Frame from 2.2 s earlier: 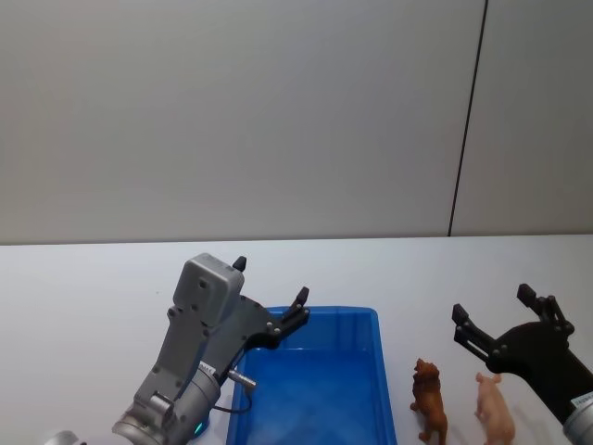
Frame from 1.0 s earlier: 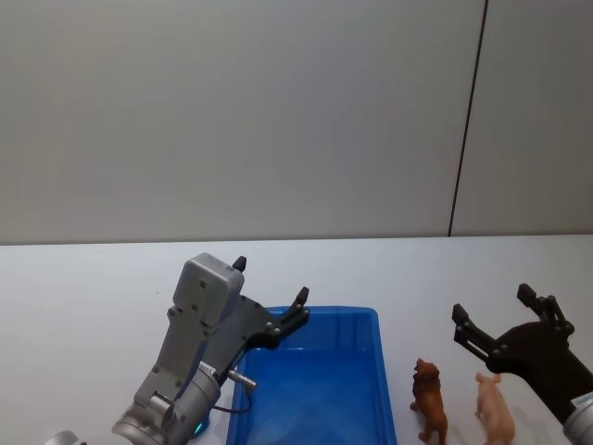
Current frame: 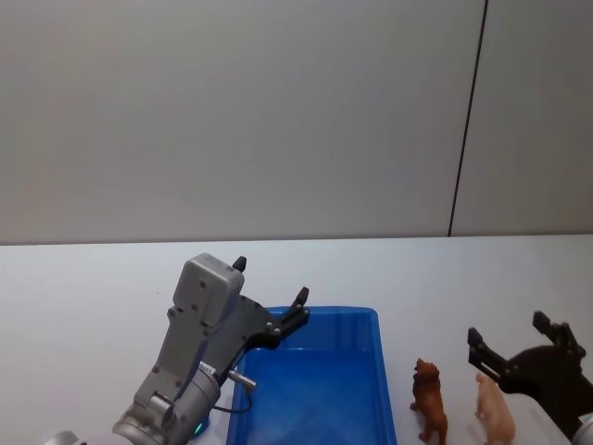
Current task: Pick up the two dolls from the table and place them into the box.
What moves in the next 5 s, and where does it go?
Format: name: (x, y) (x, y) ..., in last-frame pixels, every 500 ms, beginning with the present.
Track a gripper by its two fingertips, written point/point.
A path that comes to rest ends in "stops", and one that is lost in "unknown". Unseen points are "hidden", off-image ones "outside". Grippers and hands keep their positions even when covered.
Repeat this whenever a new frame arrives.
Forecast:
pink toy pig: (495, 411) (495, 411) (495, 411) (495, 411) (487, 398) (462, 363) (402, 352) (336, 387) (294, 442) stops
robot's right gripper: (471, 334)/(533, 318) (479, 370)/(541, 356) (472, 402)/(533, 388) (471, 417)/(513, 406) (475, 408)/(497, 402) (453, 369)/(475, 362) (395, 354)/(416, 344) (330, 369)/(357, 352) (317, 373)/(366, 344) (366, 364)/(422, 338) (400, 384)/(458, 362)

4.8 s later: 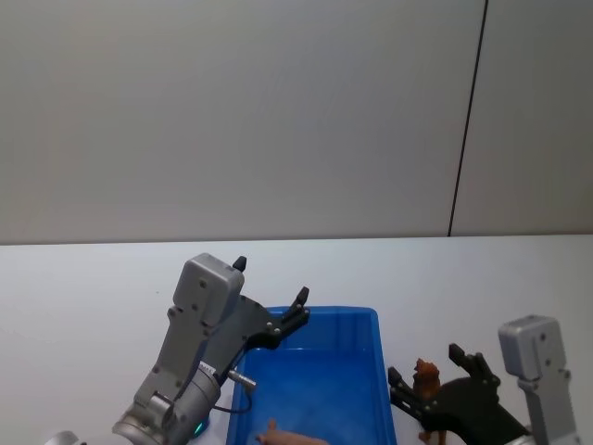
brown toy lion: (429, 400) (429, 400) (429, 400) (422, 399) (419, 374) (389, 339) (343, 381) (321, 418) stops
robot's left gripper: (241, 261)/(300, 290) (241, 261)/(300, 290) (241, 261)/(300, 290) (241, 261)/(300, 290) (241, 261)/(300, 290) (241, 261)/(300, 290) (241, 261)/(300, 290) (241, 261)/(300, 290) (241, 261)/(300, 290) (240, 261)/(299, 291) (211, 275)/(272, 301)
robot's right gripper: (391, 374)/(449, 351) (408, 400)/(465, 379) (409, 420)/(464, 401) (409, 420)/(440, 409) (417, 394)/(434, 388) (393, 352)/(410, 344) (344, 353)/(371, 339) (338, 361)/(389, 336) (393, 353)/(453, 333) (433, 358)/(495, 343) (445, 360)/(508, 346)

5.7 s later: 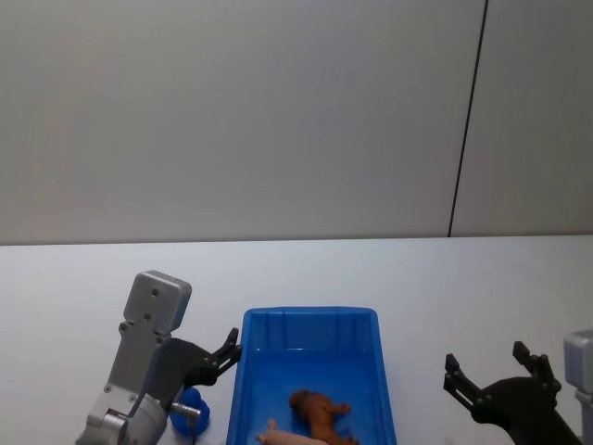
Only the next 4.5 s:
blue toy duck: (190, 413) (190, 413) (190, 413) (190, 413) (188, 412) (185, 410) (189, 378) (202, 340) (242, 327) (282, 386)
robot's left gripper: (167, 315)/(228, 335) (158, 342)/(217, 359) (153, 360)/(211, 377) (153, 373)/(209, 390) (167, 381)/(204, 393) (177, 391)/(192, 396) (182, 367)/(193, 371) (199, 319)/(206, 322) (238, 291)/(246, 295) (280, 279)/(309, 297)

